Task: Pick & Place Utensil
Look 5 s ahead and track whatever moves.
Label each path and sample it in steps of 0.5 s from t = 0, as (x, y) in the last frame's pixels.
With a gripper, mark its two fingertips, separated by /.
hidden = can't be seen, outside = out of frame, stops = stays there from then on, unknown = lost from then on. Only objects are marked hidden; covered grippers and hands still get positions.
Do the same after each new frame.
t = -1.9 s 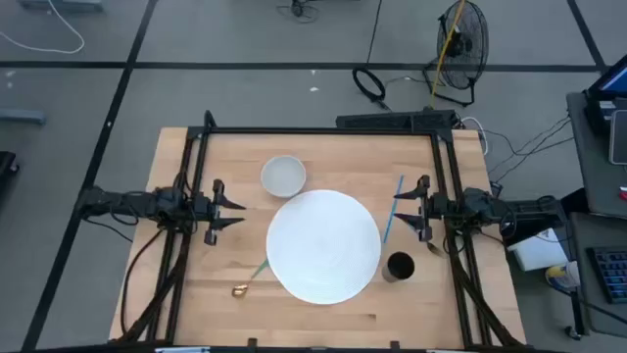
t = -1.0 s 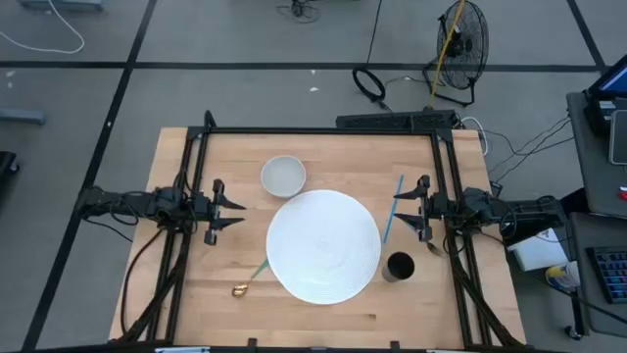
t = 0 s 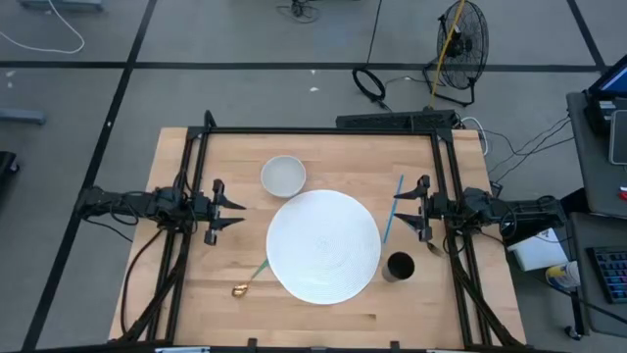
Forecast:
robot's left gripper: (246, 209)/(245, 219) (246, 209)/(245, 219) (246, 209)/(245, 219) (246, 209)/(245, 219) (245, 208)/(244, 218) (243, 205)/(241, 215) (243, 205)/(241, 214) (241, 187)/(243, 197) (241, 185)/(243, 195) (242, 191)/(242, 201) (230, 187)/(229, 198)

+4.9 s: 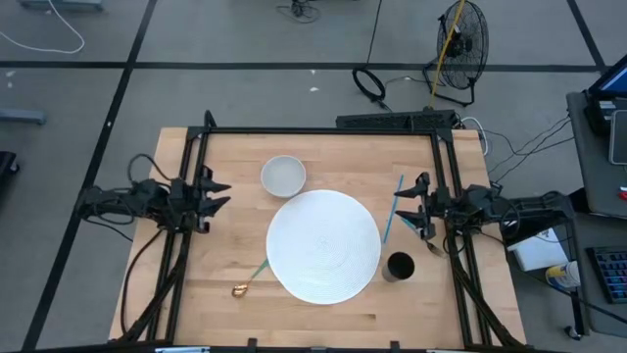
robot's left gripper: (231, 187)/(230, 197) (248, 192)/(248, 203) (254, 184)/(256, 193) (262, 185)/(263, 193) (261, 151)/(266, 156) (265, 148)/(270, 153) (268, 154)/(273, 159) (270, 157)/(275, 162) (269, 159)/(274, 164) stops
robot's right gripper: (397, 210)/(396, 193) (388, 207)/(388, 190) (374, 200)/(376, 184) (366, 203)/(368, 186) (366, 202)/(368, 186) (366, 209)/(367, 192) stops

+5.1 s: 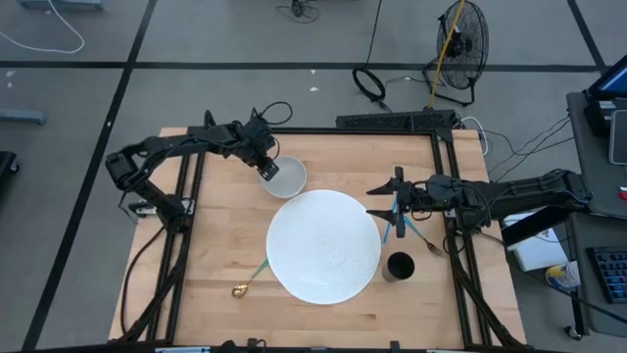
small white bowl: (284, 176) (284, 176) (284, 176) (284, 176) (281, 179) (280, 179) (280, 179) (280, 179) (281, 180) (287, 185) (292, 198)
robot's left gripper: (267, 163)/(272, 168) (268, 163)/(272, 169) (268, 163)/(272, 168) (268, 164)/(271, 167) (269, 166)/(270, 166) (270, 165)/(270, 166) (270, 165)/(270, 166) (270, 165)/(270, 166) (270, 165)/(270, 165) (277, 165)/(277, 166) (286, 176)/(286, 176)

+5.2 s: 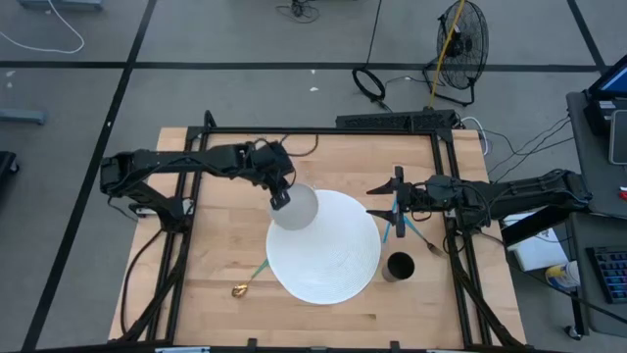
small white bowl: (294, 206) (304, 239) (307, 242) stops
robot's left gripper: (290, 186)/(290, 186) (304, 216)/(304, 216) (305, 221)/(305, 221) (303, 221)/(303, 221) (304, 222)/(304, 222) (303, 222)/(303, 224) (303, 217)/(305, 228) (293, 197)/(296, 211) (254, 211)/(260, 224) (248, 232)/(256, 244) (251, 249)/(260, 259)

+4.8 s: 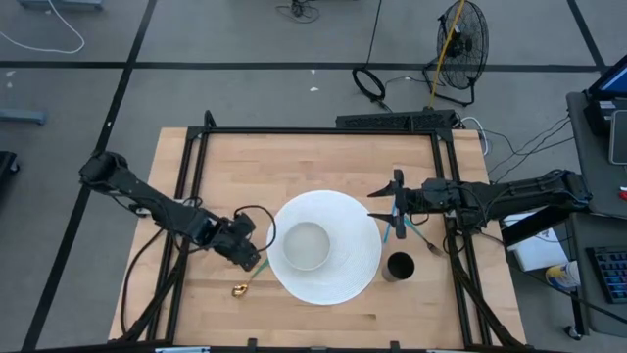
gold spoon with green handle: (250, 278) (250, 278) (250, 278) (250, 278) (250, 276) (249, 271) (243, 266) (240, 266) (241, 266) (240, 259) (242, 245)
robot's left gripper: (250, 242)/(258, 253) (248, 260)/(257, 270) (251, 268)/(259, 279) (247, 270)/(255, 280) (246, 272)/(249, 276) (242, 268)/(243, 268) (233, 259)/(236, 261) (237, 257)/(241, 261) (240, 261)/(241, 262) (236, 255)/(236, 255) (235, 245)/(235, 245)

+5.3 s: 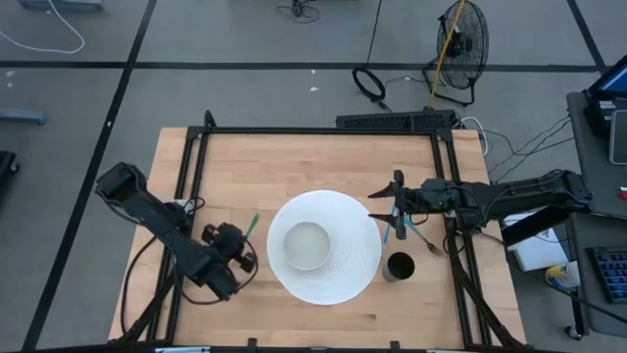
gold spoon with green handle: (246, 235) (258, 221) (303, 227) (304, 223) (306, 221) (310, 225) (306, 224) (305, 224) (304, 229) (306, 237) (309, 237)
robot's left gripper: (244, 236)/(244, 236) (261, 218)/(261, 218) (304, 227)/(304, 227) (318, 221)/(318, 221) (311, 223)/(311, 223) (313, 223)/(313, 223) (309, 223)/(309, 223) stops

